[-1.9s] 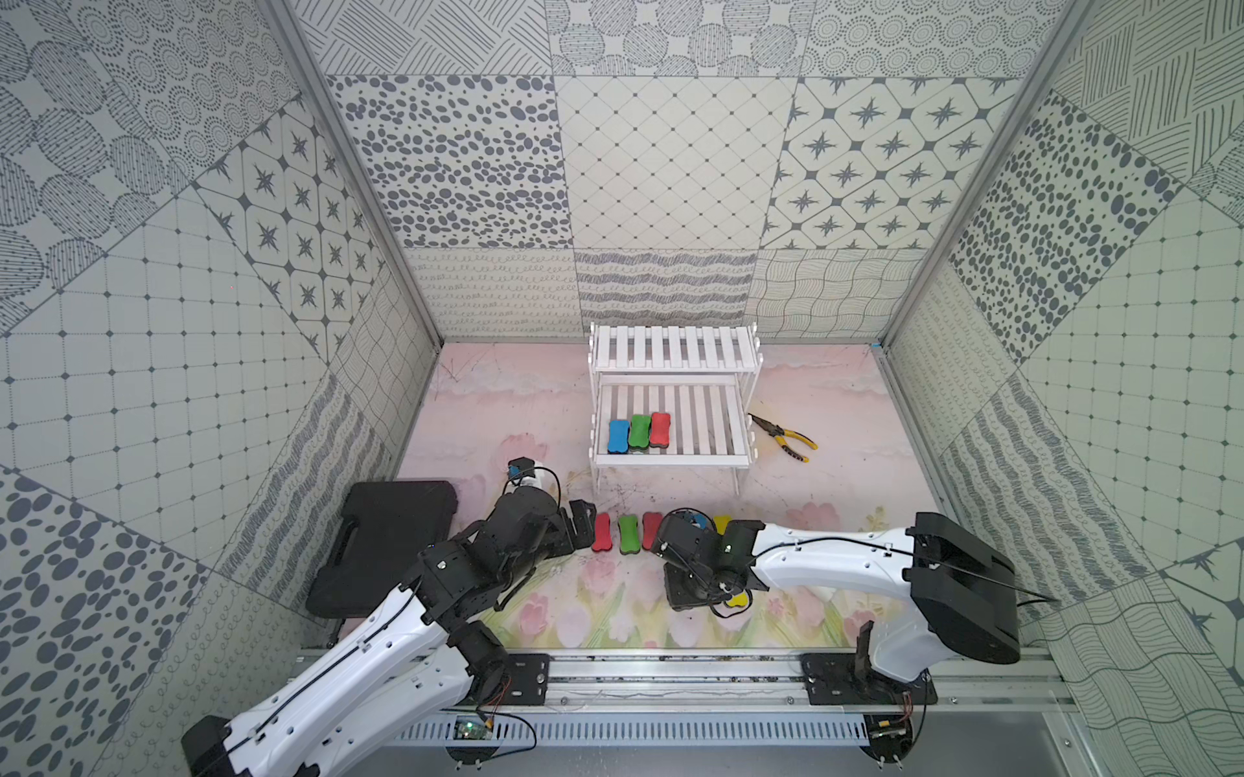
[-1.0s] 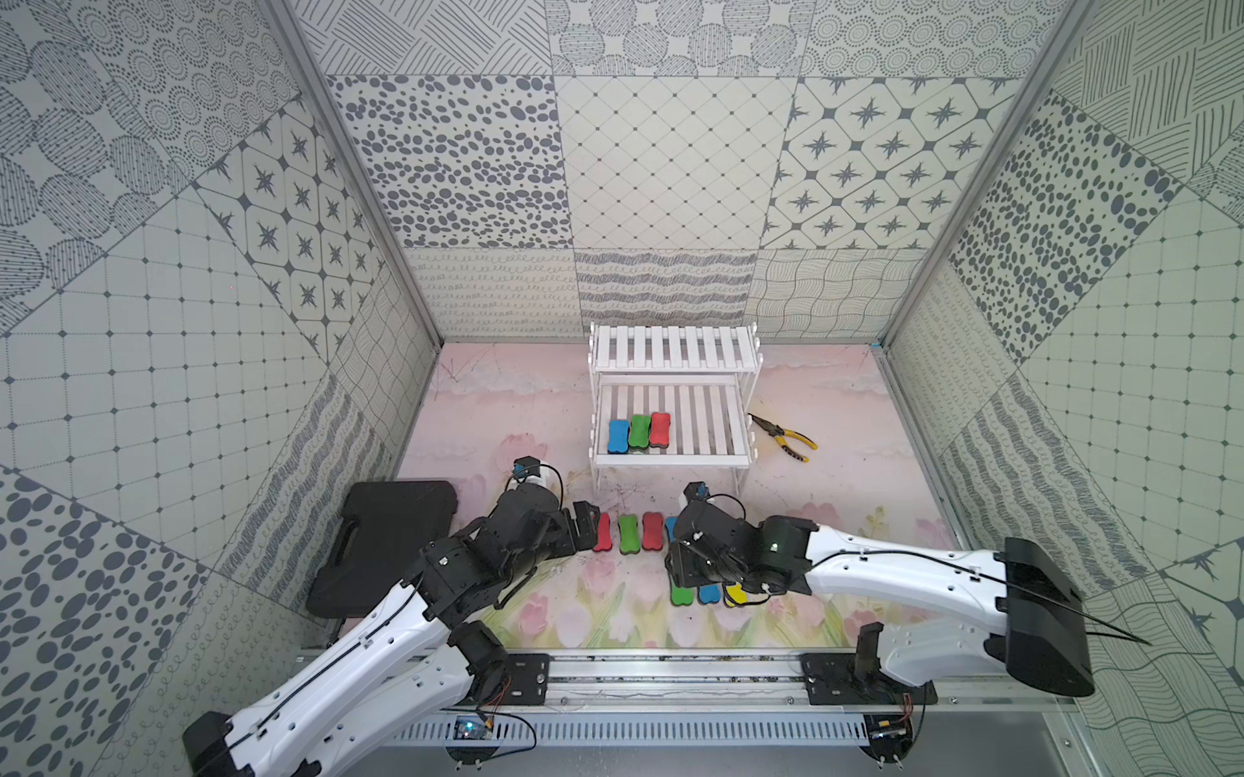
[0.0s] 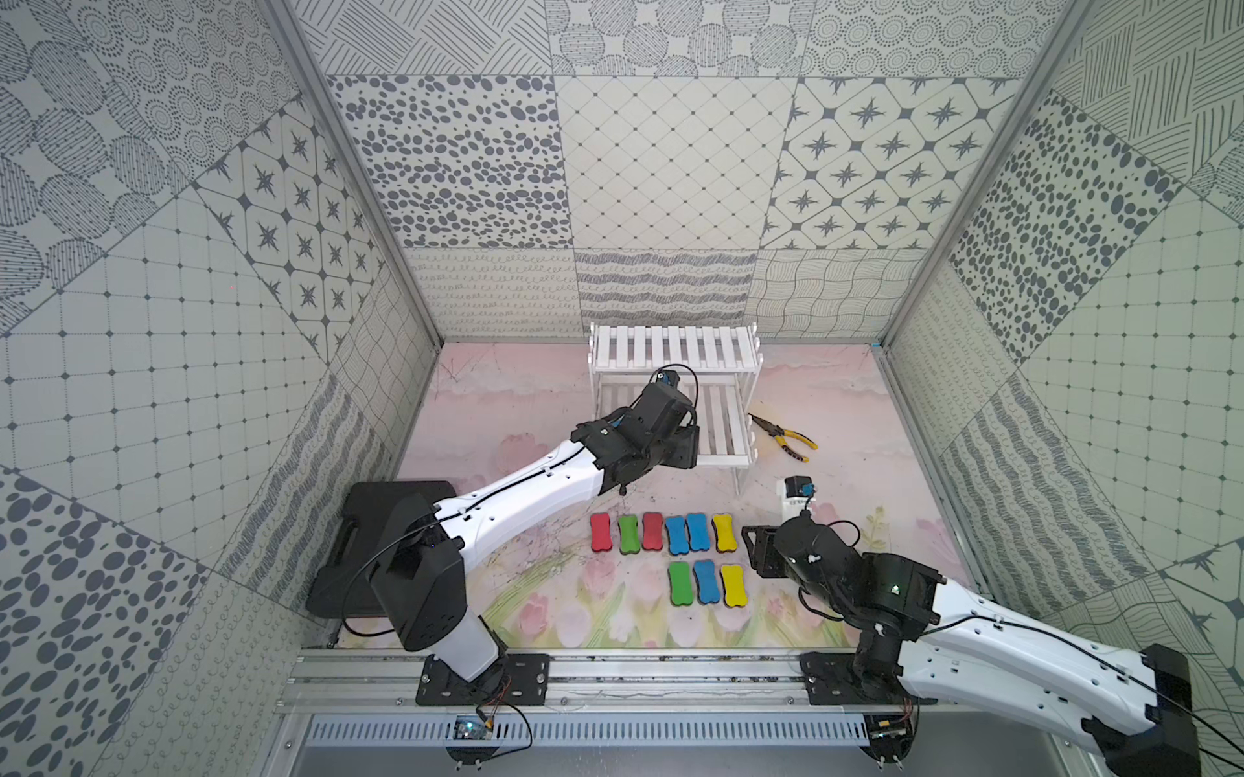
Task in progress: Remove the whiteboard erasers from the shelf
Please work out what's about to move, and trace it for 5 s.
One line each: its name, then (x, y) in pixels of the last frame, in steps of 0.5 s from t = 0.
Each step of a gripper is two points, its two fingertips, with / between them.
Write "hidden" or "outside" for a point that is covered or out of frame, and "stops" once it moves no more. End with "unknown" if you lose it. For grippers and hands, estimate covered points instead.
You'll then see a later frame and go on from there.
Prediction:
left gripper: (692, 427)/(690, 462) (686, 426)/(685, 458) (680, 424)/(680, 453) (676, 426)/(676, 453) (674, 432)/(674, 458) (673, 438)/(673, 463) (660, 520)/(660, 545) (669, 563)/(669, 589) (677, 566)/(677, 593) (680, 557)/(680, 590) (679, 532)/(679, 569)
right gripper: (743, 530)/(754, 571) (746, 530)/(758, 570) (750, 529)/(762, 570) (753, 528)/(765, 569) (756, 526)/(767, 567) (759, 525)/(769, 566) (760, 523)/(771, 564) (765, 518)/(775, 559) (774, 515)/(785, 556) stops

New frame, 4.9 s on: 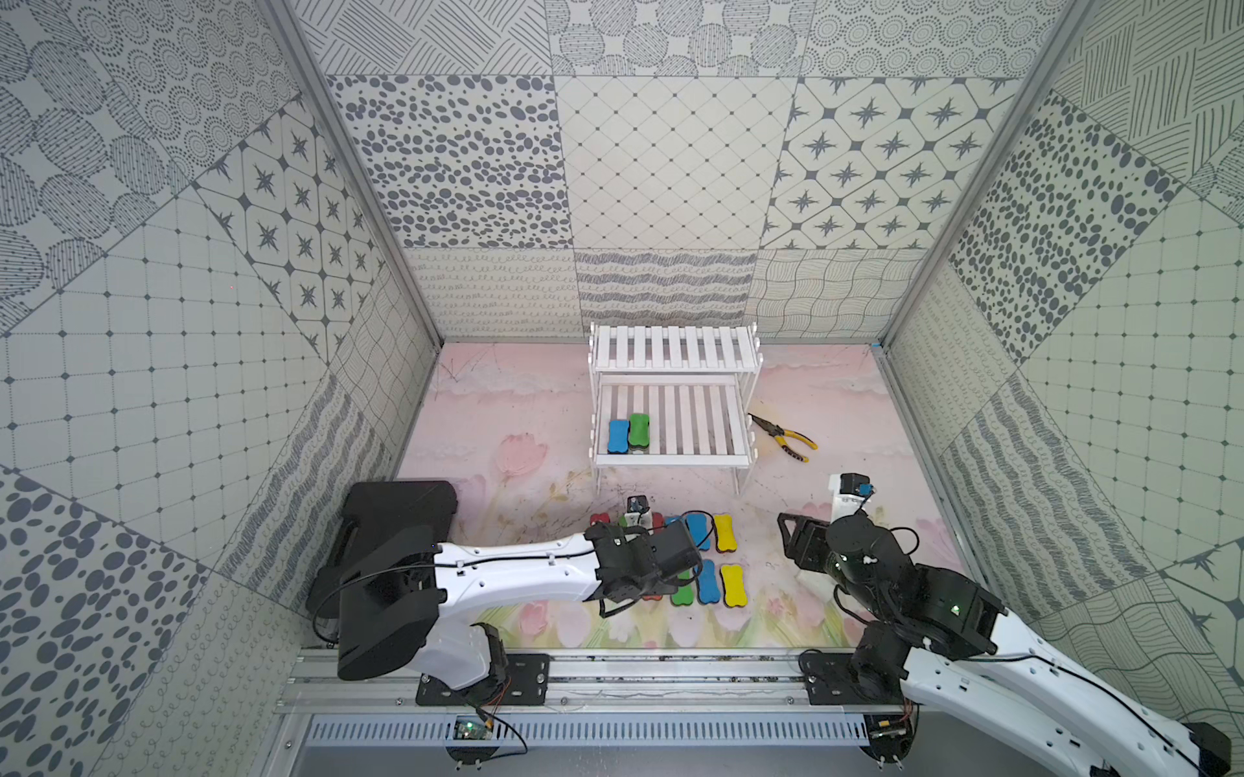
left gripper: (680, 548)/(680, 585) (673, 470)/(673, 505) (676, 418)/(674, 453) (672, 418)/(671, 451) (669, 422)/(667, 449) (666, 423)/(664, 450) (664, 425)/(662, 450) (646, 486)/(643, 512) (627, 571)/(624, 598) (639, 580)/(636, 609) (647, 569)/(646, 602)

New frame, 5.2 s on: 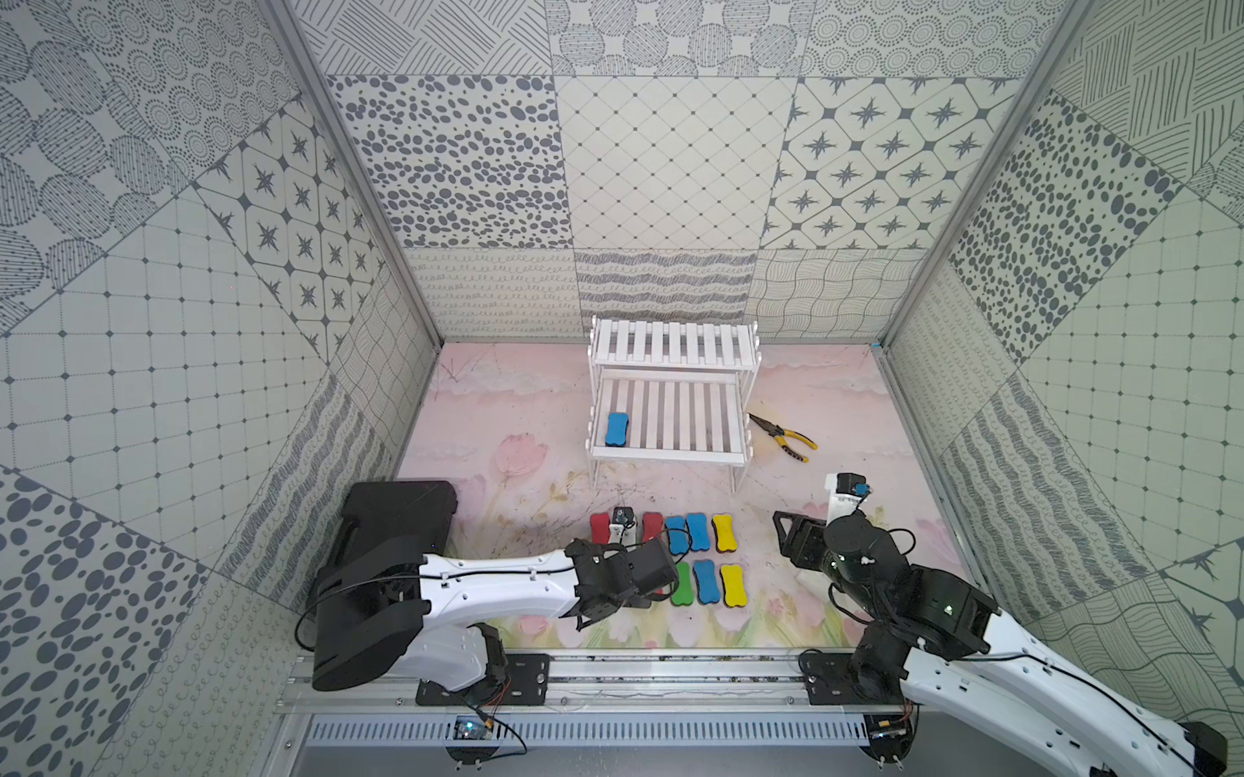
left gripper: (651, 563)/(651, 598) (644, 495)/(642, 529) (637, 438)/(635, 471) (641, 413)/(639, 446) (648, 414)/(645, 446) (645, 419)/(641, 448) (643, 423)/(640, 448) (641, 446)/(637, 470) (635, 494)/(631, 519) (621, 559)/(617, 586) (620, 573)/(617, 600)

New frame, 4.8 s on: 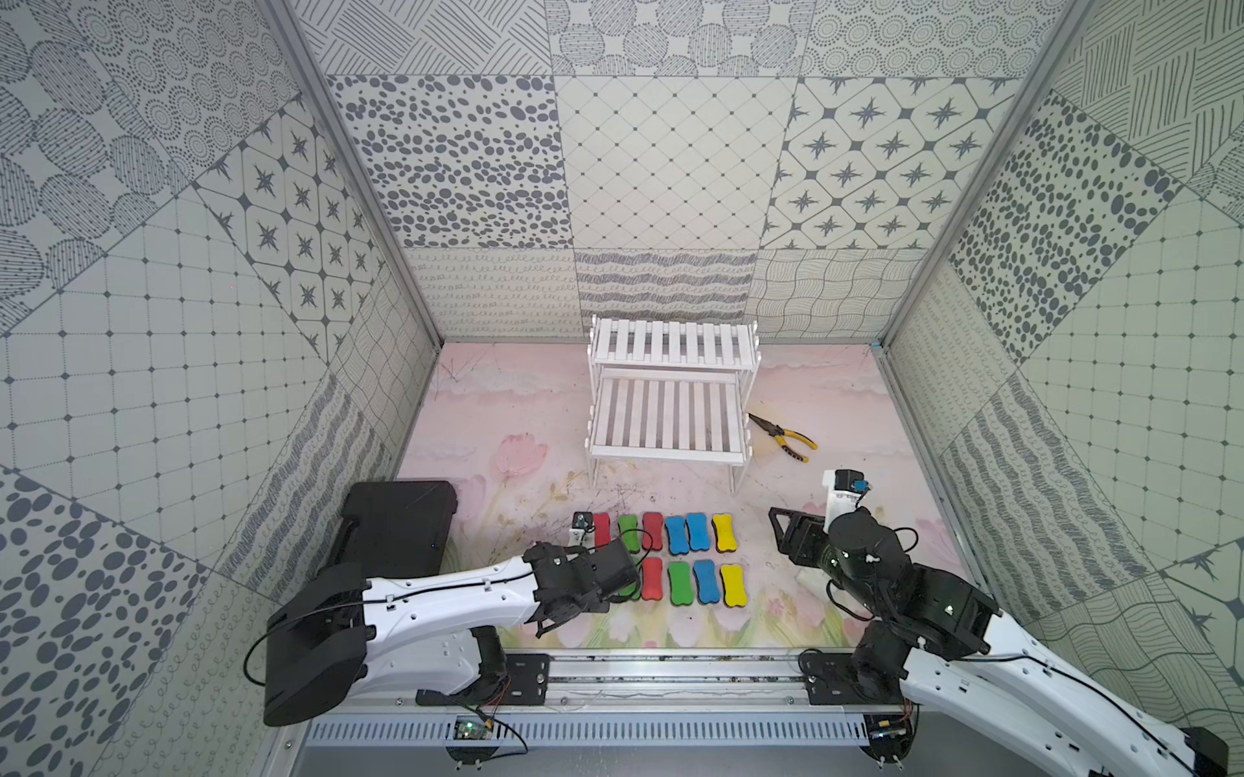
left gripper: (616, 575)/(612, 602) (624, 571)/(622, 598) (609, 538)/(609, 569) (594, 505)/(595, 540) (575, 472)/(577, 508) (551, 460)/(553, 493) stops
right gripper: (770, 509)/(779, 550) (770, 509)/(779, 550) (767, 507)/(777, 548) (765, 506)/(775, 547) (765, 502)/(774, 543) (772, 498)/(778, 538) (775, 490)/(778, 530) (774, 468)/(766, 501) (797, 445)/(789, 472) stops

